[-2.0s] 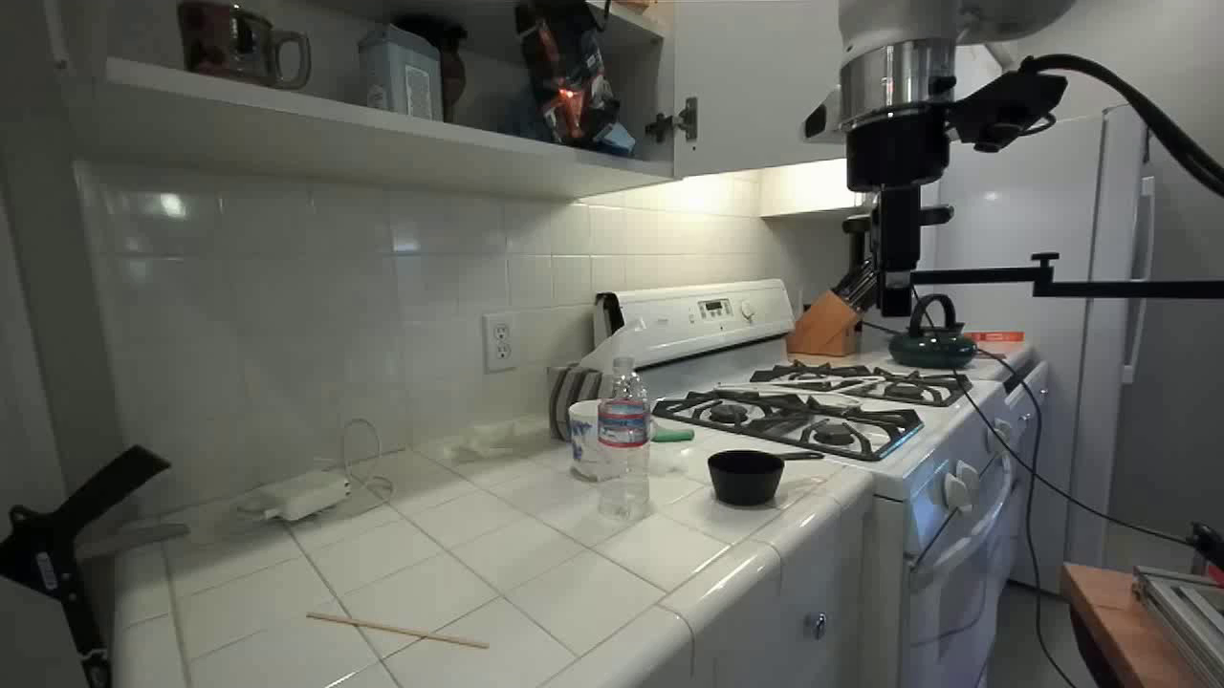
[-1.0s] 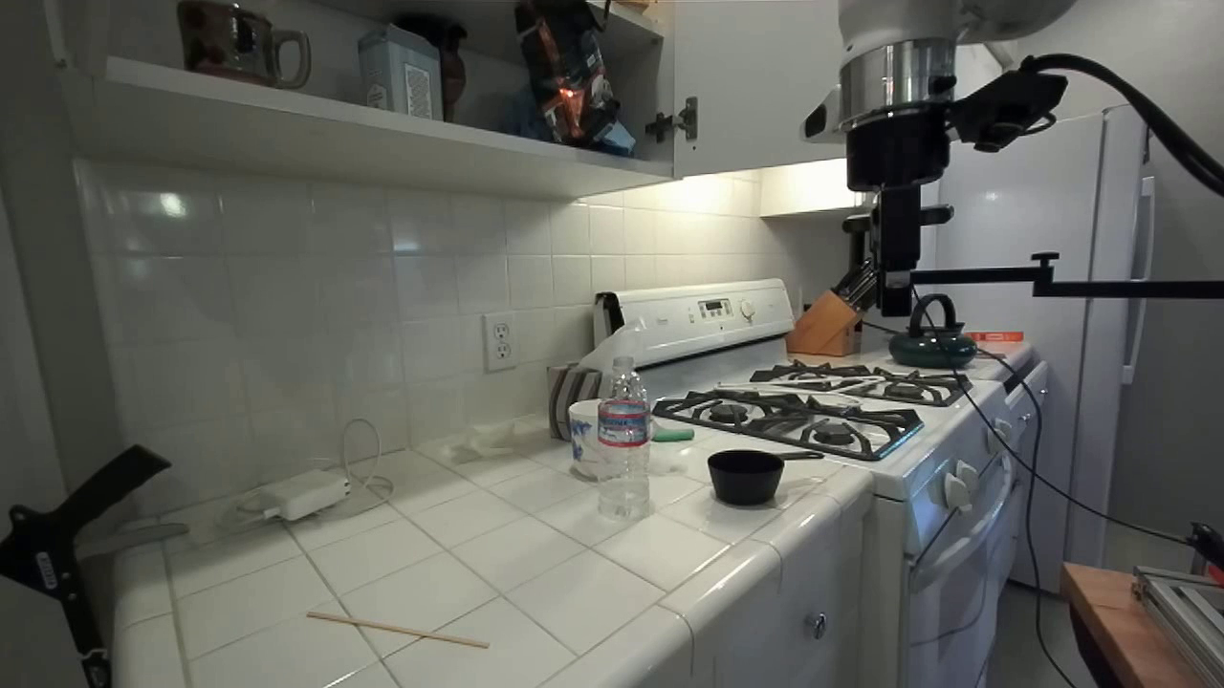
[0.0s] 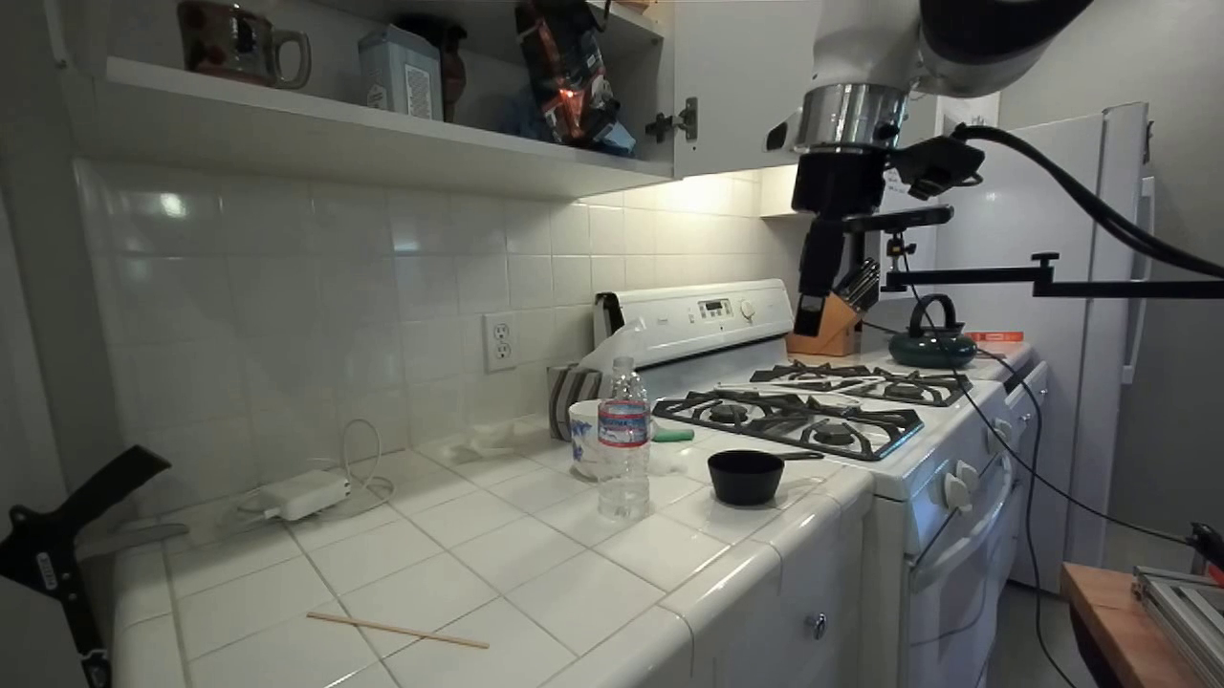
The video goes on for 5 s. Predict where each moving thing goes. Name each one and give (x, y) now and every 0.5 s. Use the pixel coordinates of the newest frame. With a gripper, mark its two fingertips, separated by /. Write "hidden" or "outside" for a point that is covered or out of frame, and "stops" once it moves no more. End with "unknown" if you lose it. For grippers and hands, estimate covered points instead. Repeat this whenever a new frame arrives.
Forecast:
small black saucepan: (752, 476) (752, 476) (752, 476) (752, 476) (751, 476) (755, 477) (784, 474) (805, 464) (779, 449) (757, 444) (638, 418)
gripper: (807, 321)/(804, 333) (814, 338)/(809, 352) (779, 366)/(777, 383) (787, 419)/(785, 436) (758, 445)/(752, 457) (750, 469)/(748, 472) (778, 463)/(778, 463) (801, 448)/(801, 449) (776, 435)/(776, 436) (767, 430)/(767, 431) (629, 394)/(629, 394)

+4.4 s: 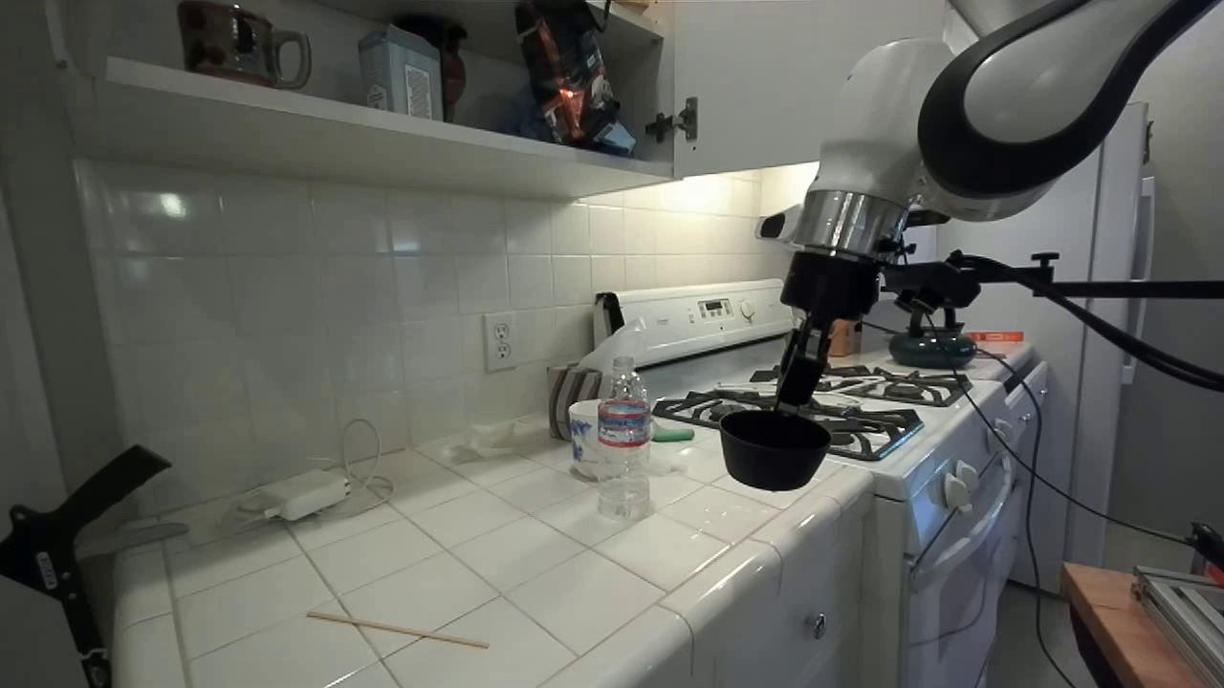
small black saucepan: (780, 449) (662, 423) (544, 398) (449, 396) (401, 443) (353, 490) (338, 526) (343, 559) (340, 571) stops
gripper: (776, 435)/(776, 436) (654, 396)/(653, 397) (544, 373)/(544, 373) (448, 377)/(448, 377) (368, 401)/(367, 401) (358, 476)/(356, 477) (374, 513)/(373, 514) (381, 532)/(377, 534) (381, 474)/(340, 489) (429, 400)/(373, 415) (480, 362)/(436, 382)

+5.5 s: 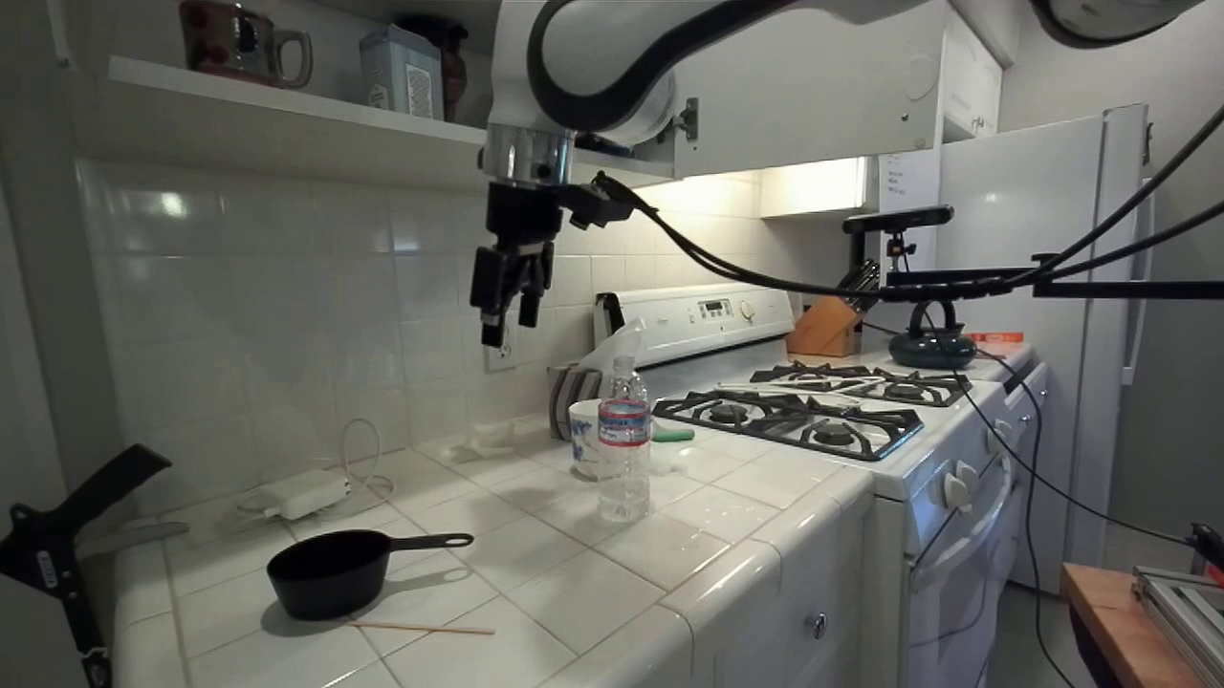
gripper: (527, 326)/(494, 345) (614, 295)/(595, 315) (706, 321)/(686, 331) (687, 313)/(664, 319) (649, 323)/(624, 331) (634, 336)/(607, 346) (631, 355)/(606, 367) (628, 374)/(610, 383) (627, 368)/(610, 378) stops

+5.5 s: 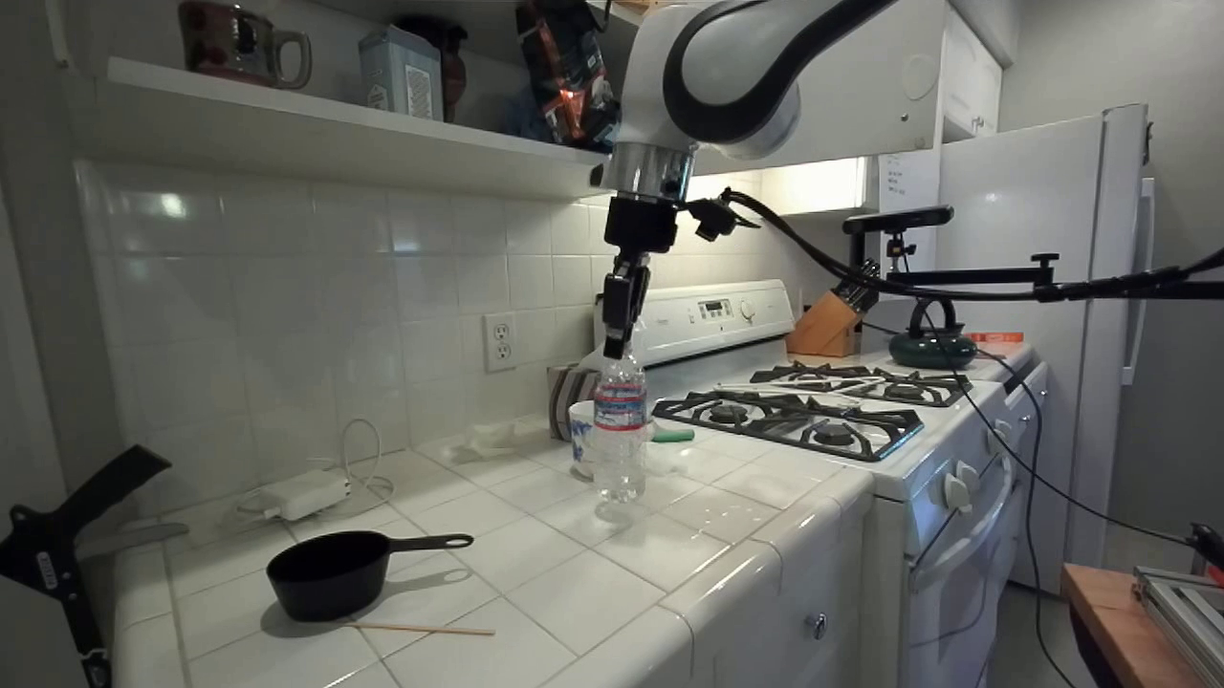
clear plastic water bottle: (618, 422) (532, 390) (472, 443) (460, 485) (473, 481) (489, 474) (499, 489) (490, 502) stops
gripper: (619, 350)/(614, 356) (540, 297)/(538, 301) (476, 330)/(478, 336) (455, 370)/(461, 381) (473, 362)/(476, 371) (489, 374)/(490, 383) (496, 390)/(498, 400) (488, 391)/(488, 409) (506, 351)/(499, 372) (612, 316)/(593, 324) (653, 332)/(623, 343)

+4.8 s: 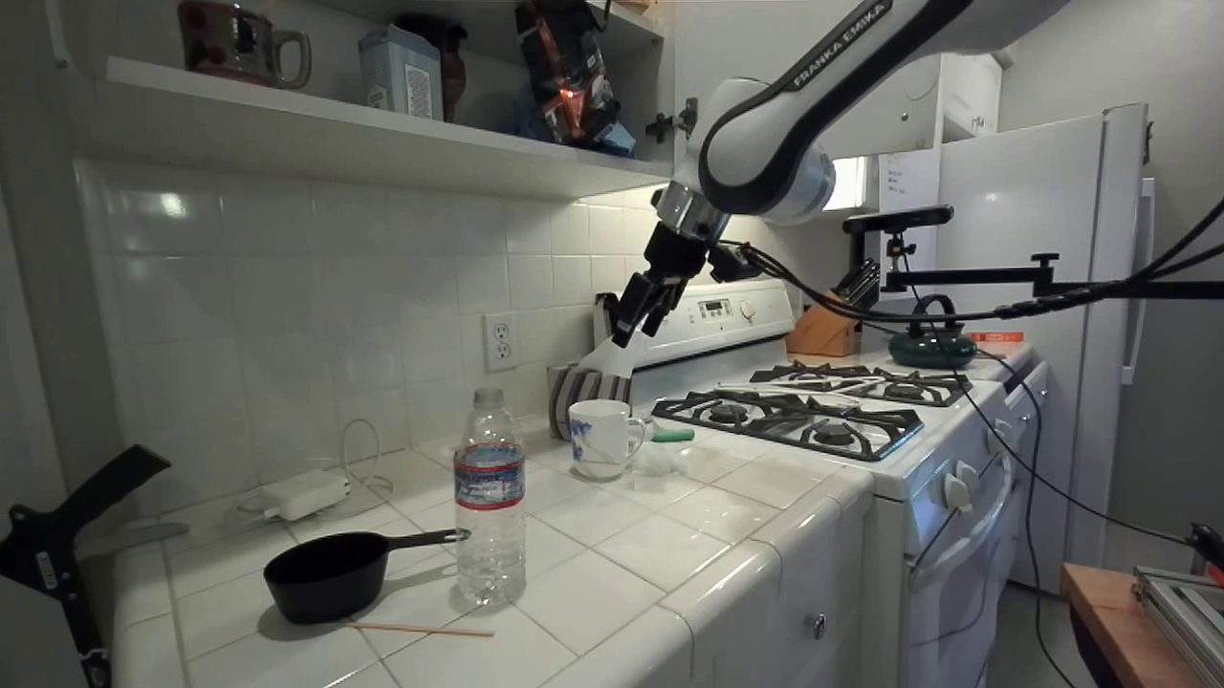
white paper tissue: (614, 352) (614, 352) (614, 352) (614, 353) (613, 355) (612, 355) (607, 353) (603, 353) (604, 337) (611, 336) (639, 385)
gripper: (647, 334)/(620, 345) (671, 321)/(636, 333) (643, 303)/(612, 312) (619, 330)/(584, 341) (644, 332)/(597, 342) (671, 337)/(625, 344) (637, 335)/(610, 338) (609, 338)/(607, 338) (601, 303)/(600, 303) (610, 292)/(609, 292) (653, 327)/(652, 327)

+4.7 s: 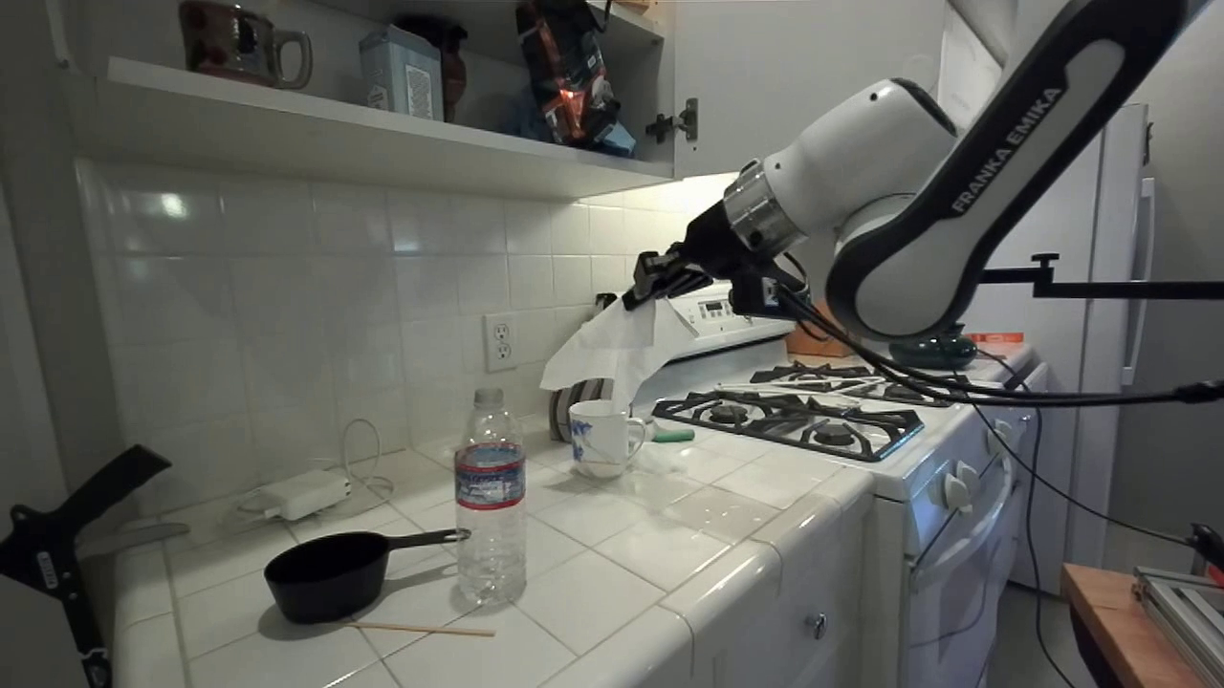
white paper tissue: (616, 352) (659, 414) (744, 497) (785, 495) (759, 491) (729, 488) (730, 490) (733, 491) (736, 488) (742, 480) (746, 482)
gripper: (625, 303)/(624, 303) (673, 359)/(673, 359) (752, 450)/(752, 450) (804, 454)/(803, 454) (747, 423)/(747, 423) (695, 462)/(694, 462) (681, 464)/(680, 464) (704, 489)/(696, 488) (716, 478)/(676, 473) (728, 437)/(688, 445) (726, 404)/(712, 429)

